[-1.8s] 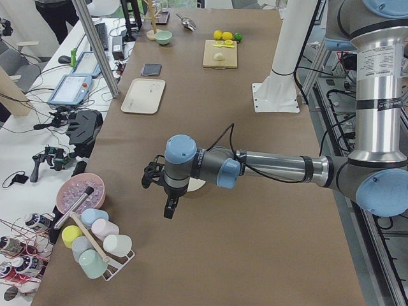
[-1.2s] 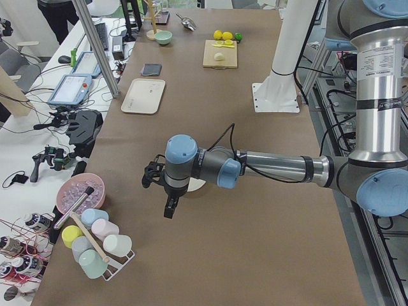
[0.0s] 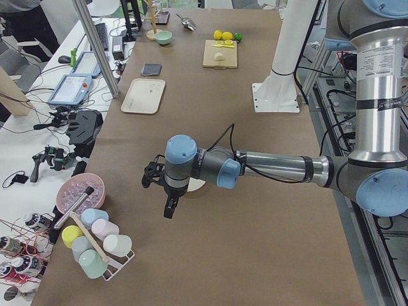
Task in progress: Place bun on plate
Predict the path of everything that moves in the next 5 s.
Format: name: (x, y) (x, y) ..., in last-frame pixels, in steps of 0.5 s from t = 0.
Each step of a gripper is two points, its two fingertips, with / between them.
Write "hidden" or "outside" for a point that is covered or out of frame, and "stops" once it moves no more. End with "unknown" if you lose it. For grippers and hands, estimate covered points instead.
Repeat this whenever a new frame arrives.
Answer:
round cream plate: (187, 175) (187, 175) (187, 175) (187, 175) (187, 175) (187, 175) (187, 175) (187, 175) (187, 175) (188, 172) (186, 154)
left gripper: (168, 218)/(170, 214) (169, 216)/(171, 211) (170, 214)/(172, 210) (171, 212)/(172, 208) (172, 210)/(174, 206) (173, 208)/(175, 204) (174, 205)/(176, 201) (174, 202)/(176, 198) (175, 199)/(177, 194) (178, 197)/(179, 193) (180, 177)/(181, 174)

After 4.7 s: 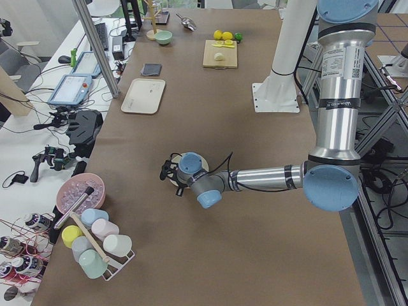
round cream plate: (188, 170) (186, 146) (183, 121) (180, 97) (189, 95) (198, 94) (205, 93) (205, 93) (205, 93) (205, 93) hidden
left gripper: (178, 196)/(180, 192) (181, 167)/(182, 164) (184, 139)/(184, 136) (186, 111)/(187, 108) (194, 109)/(195, 106) (202, 107)/(203, 105) (208, 106)/(209, 103) (207, 108)/(209, 104) (205, 108)/(207, 104) (202, 108)/(204, 104) (193, 114)/(195, 110)
right gripper: outside outside outside (197, 32)/(198, 29) (202, 39)/(202, 36) (207, 46)/(207, 43) (212, 52)/(213, 50) (218, 57)/(219, 54) (218, 57)/(218, 54) (216, 58)/(217, 55) (211, 62)/(212, 59)

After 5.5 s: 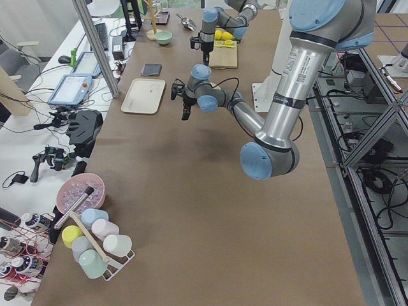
left gripper: (184, 120)/(186, 116) (178, 130)/(179, 126) (171, 140)/(173, 136) (169, 142)/(171, 138) (169, 143)/(171, 139) (169, 144)/(171, 140) (161, 152)/(163, 148) (153, 162)/(155, 158) (155, 179)/(157, 175) (159, 198)/(161, 193) (162, 215)/(164, 209)
right gripper: (206, 66)/(207, 63) (206, 76)/(206, 74) (205, 87)/(206, 85) (206, 90)/(207, 88) (207, 92)/(208, 89) (208, 93)/(209, 89) (198, 69)/(199, 66) (185, 42)/(186, 39) outside outside outside

